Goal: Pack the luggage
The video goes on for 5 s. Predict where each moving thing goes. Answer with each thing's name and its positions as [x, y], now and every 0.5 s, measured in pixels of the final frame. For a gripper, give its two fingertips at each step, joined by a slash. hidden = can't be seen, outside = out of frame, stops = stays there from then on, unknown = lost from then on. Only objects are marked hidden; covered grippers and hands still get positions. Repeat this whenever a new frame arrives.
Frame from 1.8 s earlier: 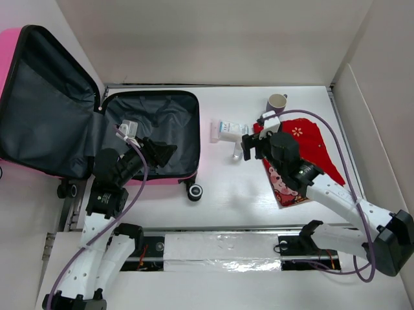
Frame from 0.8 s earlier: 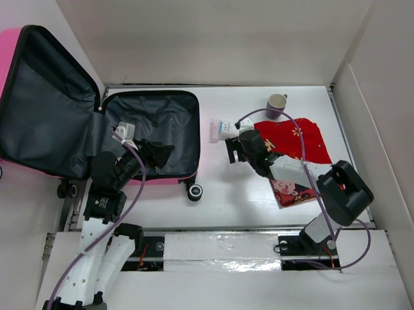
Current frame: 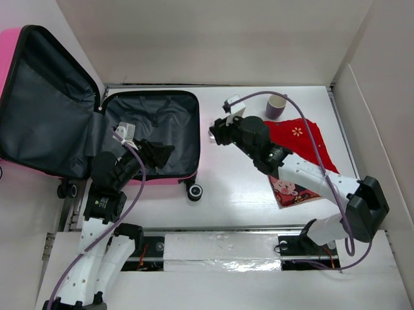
small clear bottle: [214, 131] hidden hidden [179, 155] [179, 155] [179, 155] [179, 155] [179, 155] [179, 155] [180, 152] [182, 149]
white tube with blue label: [230, 132] [230, 132] [230, 132] [230, 132] [230, 132] [227, 130] [228, 120] [195, 122] [170, 136] hidden [141, 163]
robot's left gripper: [162, 142]/[173, 145] [158, 141]/[169, 143] [157, 142]/[169, 144] [157, 141]/[168, 143] [159, 142]/[168, 143] [158, 142]/[168, 143] [159, 142]/[168, 143] [159, 142]/[168, 143] [158, 142]/[167, 143] [156, 141]/[166, 142] [151, 139]/[161, 139]
robot's right gripper: [211, 126]/[220, 121] [170, 150]/[176, 143] [170, 156]/[179, 146] [176, 118]/[188, 109] [209, 124]/[209, 124] [231, 134]/[243, 129] [234, 131]/[234, 131] [209, 124]/[209, 124] [179, 157]/[179, 157] [171, 139]/[171, 139] [193, 127]/[193, 127]

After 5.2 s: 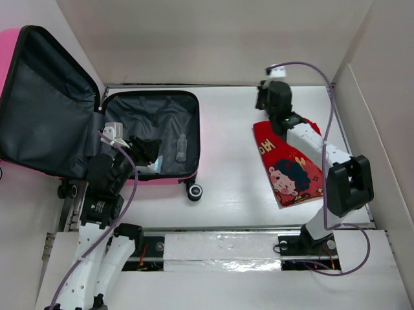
purple mug: hidden [276, 107] [275, 107] [267, 106] [230, 100] [167, 121] [154, 139] [157, 148] [154, 149] [154, 150] hidden
red cartoon-print cloth: [298, 161] [298, 161] [298, 161] [298, 161] [298, 161] [298, 161] [298, 161] [298, 161] [298, 161] [297, 160] [288, 152]
robot's left gripper: [151, 139]/[160, 139] [152, 139]/[161, 140] [153, 140]/[162, 140] [153, 140]/[162, 140] [152, 140]/[162, 140] [152, 140]/[161, 140] [152, 140]/[161, 140] [151, 139]/[161, 140] [161, 139]/[163, 139] [168, 138]/[170, 138] [171, 130]/[174, 131]
robot's right gripper: [257, 93]/[258, 93] [290, 90]/[303, 93] [281, 96]/[290, 98] [283, 106]/[283, 106] [230, 91]/[231, 91] [169, 113]/[170, 112] [158, 135]/[163, 129] [161, 123]/[175, 109] [247, 115]/[255, 113] [256, 131]/[266, 131] [241, 115]/[250, 115]

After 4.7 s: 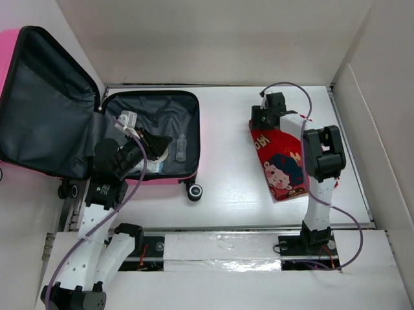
red cartoon-print cloth: [292, 156] [285, 149] [279, 143] [279, 143] [279, 143] [278, 142] [244, 126] [183, 121] [155, 136] stops
robot's left gripper: [169, 136]/[172, 137] [179, 131]/[182, 131] [241, 122]/[253, 124] [241, 137]/[258, 138] [240, 139]/[255, 139] [253, 137]/[255, 137] [237, 116]/[239, 116] [146, 100]/[148, 99] [116, 135]/[118, 133] [94, 122]/[96, 120] [61, 177]/[67, 164]
robot's right gripper: [250, 127]/[260, 127] [235, 113]/[246, 112] [300, 91]/[300, 91] [290, 109]/[303, 107] [286, 110]/[299, 107] [286, 111]/[299, 108] [287, 111]/[301, 109] [289, 110]/[303, 108] [286, 111]/[300, 109] [280, 113]/[280, 113] [267, 118]/[271, 116]

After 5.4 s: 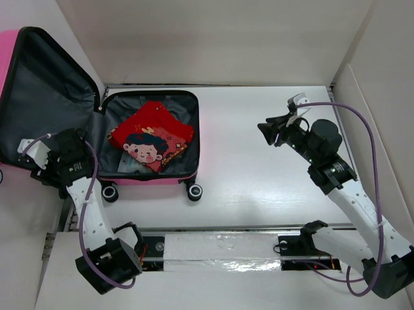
white tube with blue label: [141, 163] [143, 162] [151, 161] hidden hidden hidden hidden hidden hidden hidden hidden
red cartoon-print cloth: [153, 136] [154, 135] [163, 131] [168, 127] hidden hidden hidden hidden hidden hidden hidden
pink suitcase: [97, 116] [102, 114] [124, 112] [148, 112] [159, 124] [160, 125] [160, 125] [165, 126] [182, 129] [202, 131] [204, 130]
robot's left gripper: [44, 182]/[48, 171] [69, 154]/[71, 152] [90, 149]/[95, 147] [147, 144]/[159, 147] [173, 142]/[185, 149] [99, 97]/[112, 87] [92, 114]/[99, 105] [103, 130]/[108, 124] [127, 146]/[131, 141] [160, 169]/[165, 166] [173, 178]/[180, 176]
robot's right gripper: [258, 123]/[265, 119] [251, 126]/[258, 121] [249, 127]/[257, 122] [245, 129]/[255, 123] [252, 125]/[252, 125] [251, 126]/[252, 125] [246, 131]/[246, 131] [252, 123]/[253, 123] [253, 107]/[261, 106] [247, 98]/[259, 95] [243, 81]/[260, 76]

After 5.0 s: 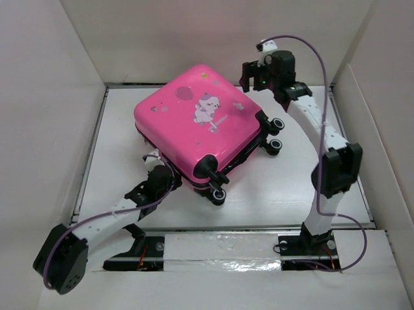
pink suitcase: [204, 130] [204, 130] [204, 130] [204, 130] [206, 127] [214, 125] [220, 126] [225, 126] [225, 125] stops
robot's left gripper: [173, 178]/[180, 176] [163, 115]/[172, 109] [127, 78]/[136, 69] [145, 101]/[154, 93] [147, 138]/[153, 129] [174, 177]/[182, 173] [179, 174]/[188, 170] [188, 171]/[199, 169] [176, 164]/[188, 159] [179, 152]/[189, 147] [179, 127]/[188, 123]
robot's right gripper: [243, 81]/[260, 76] [268, 121]/[268, 121] [264, 142]/[264, 142] [266, 141]/[266, 141] [260, 110]/[260, 110] [224, 89]/[231, 86] [252, 115]/[252, 115] [252, 161]/[252, 161] [247, 177]/[249, 176] [248, 177]/[251, 175] [247, 181]/[251, 179]

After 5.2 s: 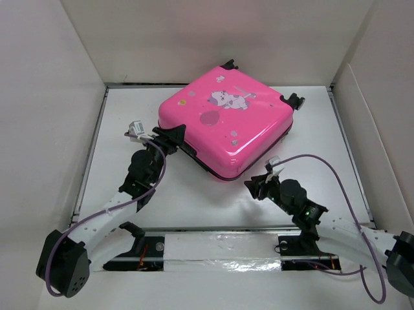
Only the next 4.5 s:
pink suitcase: [227, 122] [227, 122] [229, 125] [234, 134] [233, 138] [232, 138] [231, 138] [225, 135] stops
robot's left gripper: [175, 129]/[183, 124] [171, 158]/[175, 155] [179, 161]/[186, 156] [162, 140]/[169, 134] [148, 132]/[155, 120] [157, 130]/[164, 117] [160, 128]/[166, 116] [156, 135]/[162, 126] [152, 143]/[160, 130] [150, 146]/[158, 133]
robot's right gripper: [245, 181]/[251, 177] [238, 172]/[245, 169] [239, 168]/[239, 168] [254, 188]/[254, 188] [252, 189]/[272, 182] [293, 133]/[317, 139] [323, 130]/[328, 134] [289, 116]/[296, 118] [288, 115]/[302, 120] [294, 97]/[297, 104]

